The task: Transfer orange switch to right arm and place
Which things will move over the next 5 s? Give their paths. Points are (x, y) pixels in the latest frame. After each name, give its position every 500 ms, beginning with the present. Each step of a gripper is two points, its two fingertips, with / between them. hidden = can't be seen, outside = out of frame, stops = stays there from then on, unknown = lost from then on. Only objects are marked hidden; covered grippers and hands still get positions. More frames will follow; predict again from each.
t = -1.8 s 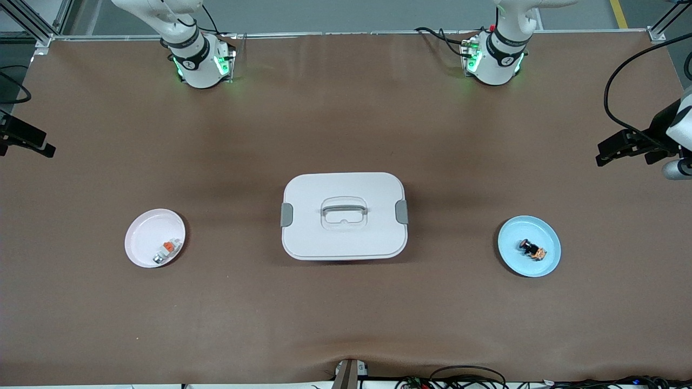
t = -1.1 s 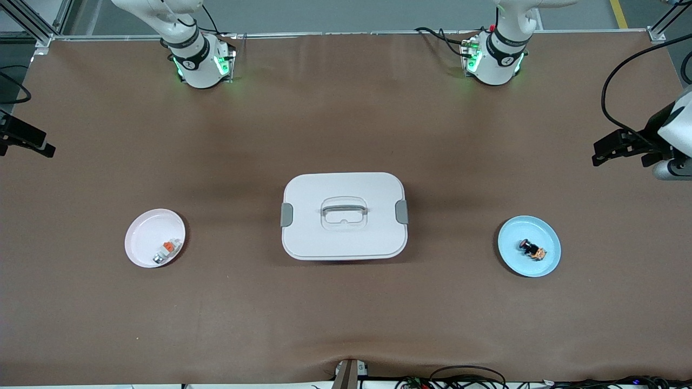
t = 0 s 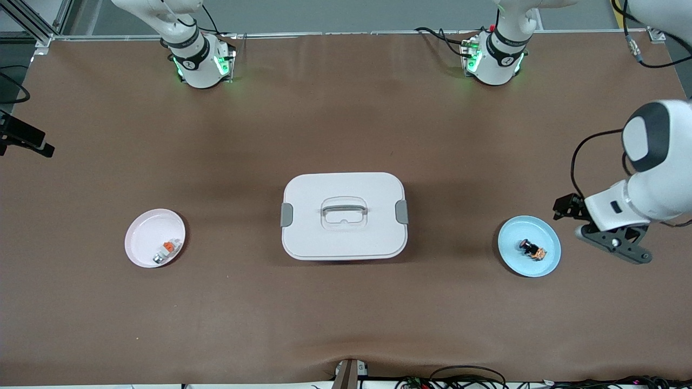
black and orange switch: (532, 250) (532, 250) (532, 250) (532, 250) (532, 250) (532, 250) (532, 250) (531, 250) (532, 249) (536, 246) (547, 220)
robot's left gripper: (557, 217)/(594, 234) (541, 237)/(573, 256) (538, 249)/(568, 267) (526, 255)/(554, 272) (522, 251)/(549, 267) (522, 243)/(548, 259) (521, 242)/(547, 258) (520, 242)/(543, 256) (520, 245)/(540, 255) (520, 245)/(541, 254) (530, 219)/(552, 228)

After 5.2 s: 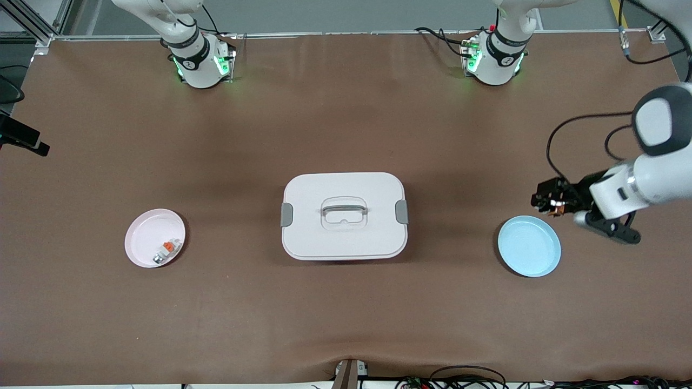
black and orange switch: (551, 207) (532, 178) (514, 169) (506, 160) (481, 150) (420, 125) (358, 141) (324, 139) (294, 134) (279, 134) (278, 132)
robot's left gripper: (533, 201)/(555, 211) (516, 171)/(535, 178) (504, 169)/(521, 165) (496, 169)/(506, 151) (474, 159)/(479, 141) (412, 131)/(415, 115) (344, 146)/(354, 129) (313, 147)/(326, 130) (283, 141)/(298, 125) (269, 139)/(284, 126) (268, 139)/(284, 125)
robot's right gripper: (1, 149)/(45, 151) (3, 147)/(47, 152) (1, 146)/(45, 151) outside/(40, 151) outside/(40, 151) (16, 145)/(60, 147) (82, 151)/(107, 141) (151, 175)/(164, 157) (201, 165)/(210, 141) (219, 160)/(221, 128) (266, 151)/(266, 116)

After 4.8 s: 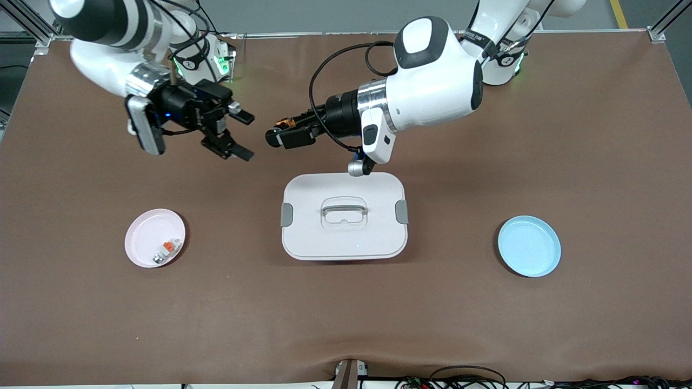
robot's right gripper: (252, 156)/(253, 122) (268, 149)/(269, 115) (271, 151)/(273, 117) (278, 150)/(281, 117) (286, 145)/(287, 115) (287, 142)/(287, 116) (288, 138)/(287, 120) stops

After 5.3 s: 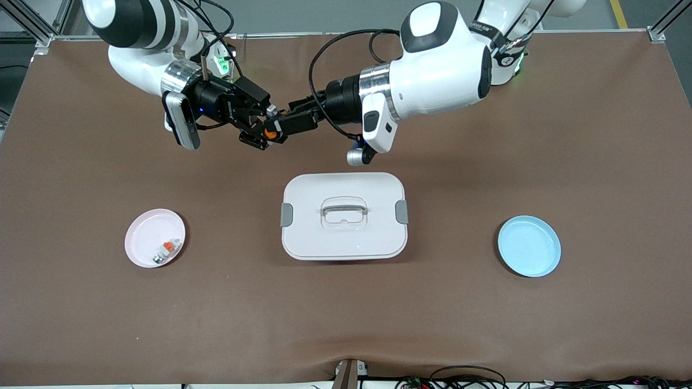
black and orange switch: (268, 129) (261, 139) (254, 149) (247, 159) (200, 164) (167, 168) (148, 186) (141, 207) (135, 224) (131, 236) (141, 239)
robot's left gripper: (266, 126)/(289, 109) (294, 106)/(321, 93) (380, 100)/(406, 86) (511, 112)/(536, 99) (573, 132)/(606, 118) (619, 151)/(655, 143) (642, 159)/(683, 154) (628, 173)/(675, 171) (612, 151)/(661, 152) (597, 155)/(643, 156) (607, 163)/(652, 161)
robot's right gripper: (289, 141)/(290, 124) (288, 145)/(290, 128) (276, 155)/(282, 141) (255, 168)/(263, 158) (200, 170)/(211, 161) (163, 177)/(175, 165) (145, 197)/(155, 183) (137, 219)/(146, 205) (132, 237)/(141, 223) (126, 247)/(135, 235) (135, 248)/(145, 237)

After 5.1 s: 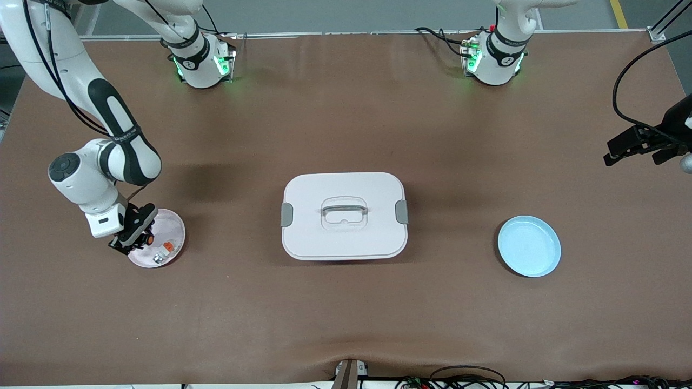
robot's left gripper: (607, 163)/(652, 161) (606, 163)/(651, 161) (603, 160)/(648, 159) (600, 160)/(644, 159) (600, 160)/(644, 159) (600, 160)/(644, 159) (598, 159)/(640, 154) (604, 139)/(646, 135) (602, 139)/(645, 136) (605, 134)/(650, 131) (604, 134)/(649, 131)
robot's right gripper: (139, 249)/(148, 237) (141, 250)/(150, 239) (139, 252)/(151, 238) (135, 254)/(154, 231) (133, 247)/(153, 223) (119, 232)/(146, 213) (97, 210)/(128, 200) (60, 189)/(95, 183) (28, 172)/(66, 169) (3, 156)/(45, 149) (10, 158)/(55, 151)

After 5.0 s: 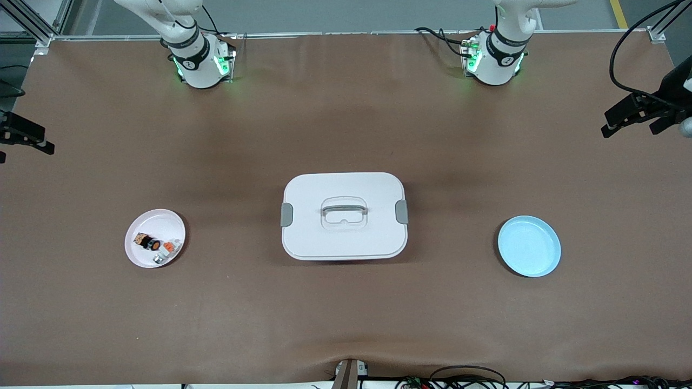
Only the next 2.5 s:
robot's right gripper: (7, 158)/(52, 151) (31, 157)/(77, 153) (30, 157)/(76, 153) (31, 154)/(76, 151) (19, 152)/(65, 150) outside/(42, 148)

